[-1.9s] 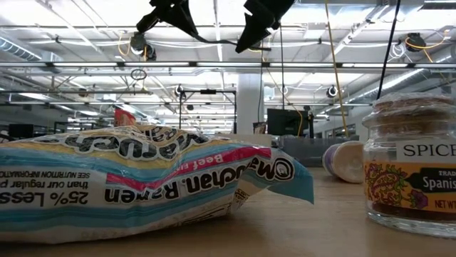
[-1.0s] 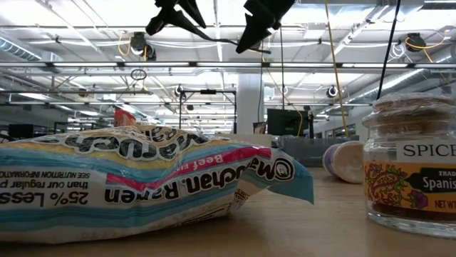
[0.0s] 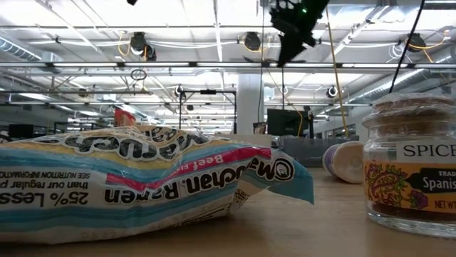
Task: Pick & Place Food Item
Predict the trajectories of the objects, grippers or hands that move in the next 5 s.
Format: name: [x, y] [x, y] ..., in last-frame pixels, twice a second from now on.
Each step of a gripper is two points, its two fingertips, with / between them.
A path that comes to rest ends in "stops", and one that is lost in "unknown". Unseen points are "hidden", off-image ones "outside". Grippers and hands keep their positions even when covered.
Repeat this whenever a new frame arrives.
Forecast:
metal fork: [274, 62] [293, 82] [305, 109] [311, 130] [311, 138] [311, 141] hidden hidden hidden hidden hidden
robot's left gripper: outside [194, 6]/outside [207, 18]/[208, 3] [211, 26]/[212, 11] [211, 27]/[212, 13] [210, 29]/[212, 15] [210, 30]/[212, 16] [210, 31]/[212, 17] [210, 31]/[212, 17] [209, 31]/[211, 17] [184, 18]/[183, 2]
robot's right gripper: [280, 67]/[281, 67] [299, 84]/[300, 84] [312, 115]/[313, 115] [316, 135]/[316, 135] [319, 144]/[319, 144] [318, 149]/[318, 149] [323, 157]/[324, 157] [322, 158]/[322, 157] [320, 158]/[322, 157] [310, 143]/[312, 142] [295, 85]/[299, 89]

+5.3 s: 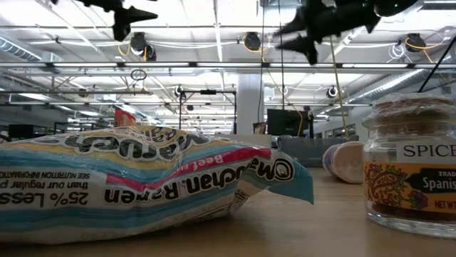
robot's left gripper: [158, 17]/outside [131, 30]/[127, 11] [121, 65]/[118, 43] [144, 48]/[142, 25] [162, 36]/[163, 12] outside [201, 73]/[209, 54] [167, 133]/[176, 120] [172, 154]/[181, 140] [179, 175]/[189, 161] [186, 169]/[187, 167]
robot's right gripper: [272, 36]/[274, 47] [223, 23]/[227, 41] [196, 32]/[198, 54] [203, 5]/[201, 27] outside outside/[305, 15] outside/[307, 26] outside/[306, 24] outside/[301, 27] outside/[298, 29] outside/[298, 30]

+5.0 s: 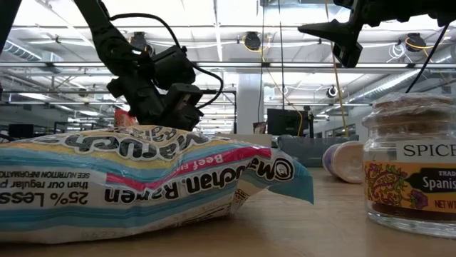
gray-handled utensil: hidden [223, 123] [236, 51] [254, 33] [259, 24] [260, 24] [261, 24] [261, 24] [268, 17] [294, 29] [299, 63]
robot's left gripper: [186, 169]/[187, 167] [207, 114]/[207, 113] [209, 43]/[209, 42] [225, 20]/[225, 20] [232, 9]/[232, 9] [232, 9]/[232, 9] [232, 9]/[232, 9] [238, 10]/[242, 5] outside outside outside
robot's right gripper: outside/[298, 30] [299, 4]/[297, 34] [286, 20]/[289, 39] [258, 5]/[267, 13] [256, 18]/[267, 23] [261, 33]/[270, 36] [263, 35]/[264, 36] [264, 36]/[265, 36] [269, 28]/[270, 28] [294, 38]/[295, 39] [305, 80]/[306, 80]

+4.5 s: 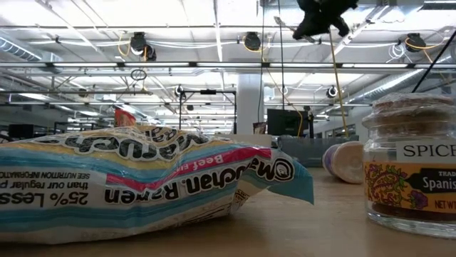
gray-handled utensil: [294, 29] [299, 63] [305, 97] [311, 131] [313, 140] hidden hidden hidden hidden hidden hidden
robot's left gripper: outside outside outside outside [208, 3]/outside stops
robot's right gripper: [294, 38]/[295, 39] [305, 80]/[306, 80] [314, 118]/[315, 118] [321, 135]/[322, 135] [321, 144]/[321, 143] [322, 155]/[322, 155] [318, 153]/[319, 153] [323, 157]/[323, 157] [322, 161]/[323, 161] [320, 161]/[322, 160] [311, 134]/[314, 134]

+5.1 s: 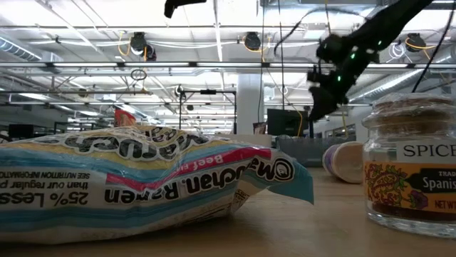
robot's left gripper: outside outside [158, 10]/outside [156, 11]/outside [161, 3]/outside outside outside outside outside outside outside
robot's right gripper: [309, 121]/[313, 121] [295, 43]/[300, 55] [269, 18]/[275, 36] [300, 13]/[308, 31] [329, 45]/[334, 59] [328, 50]/[332, 64] [345, 69]/[344, 87] [331, 39]/[333, 61] outside/[314, 30] [317, 16]/[318, 41] [349, 56]/[350, 71]

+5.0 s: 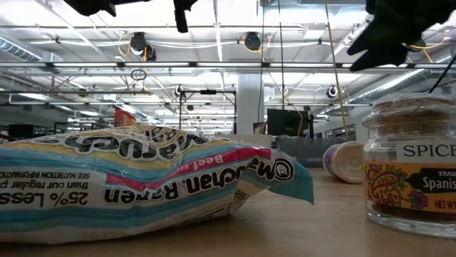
green spice bottle: hidden hidden hidden hidden hidden hidden hidden hidden [365, 120] [335, 47] [312, 11]
robot's left gripper: outside outside outside outside outside outside [221, 1]/outside [221, 1]/outside [221, 9]/outside [222, 17]/outside outside
robot's right gripper: [349, 56]/[350, 71] [371, 81]/[372, 93] [385, 99]/[386, 106] [391, 104]/[391, 110] [390, 117]/[392, 121] [386, 119]/[390, 124] [393, 141]/[396, 147] [387, 151]/[391, 157] [372, 141]/[375, 148] [336, 52]/[335, 69] outside/[310, 22]

